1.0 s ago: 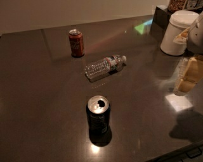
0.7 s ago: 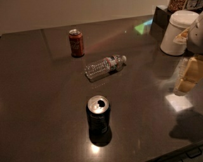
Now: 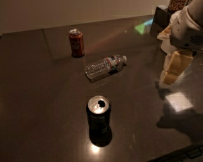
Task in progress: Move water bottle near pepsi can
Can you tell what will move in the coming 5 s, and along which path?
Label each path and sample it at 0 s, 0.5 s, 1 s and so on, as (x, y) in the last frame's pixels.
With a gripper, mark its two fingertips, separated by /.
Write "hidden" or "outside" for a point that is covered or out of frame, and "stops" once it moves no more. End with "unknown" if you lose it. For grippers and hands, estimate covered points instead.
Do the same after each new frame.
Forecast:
clear plastic water bottle: (105, 66) (105, 66) (105, 66) (105, 66) (105, 66) (105, 66) (106, 68) (108, 70) (111, 72) (109, 81) (107, 88)
robot gripper with yellow fingers: (164, 86)/(159, 37) (150, 81)/(141, 38) (135, 77)/(124, 38) (128, 74)/(115, 39) (122, 74)/(108, 44) (118, 75)/(105, 48) (114, 74)/(105, 55) (113, 73)/(107, 60) (118, 76)/(111, 63) (115, 85)/(107, 71) (114, 93)/(105, 79)

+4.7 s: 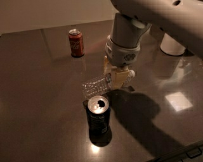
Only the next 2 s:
clear plastic water bottle: (108, 84) (107, 90) (106, 97) (103, 98) (103, 105)
robot gripper with yellow fingers: (115, 88)/(106, 74) (113, 96)/(105, 81) (112, 103)/(103, 89) (112, 106)/(100, 85) (117, 116)/(95, 76)

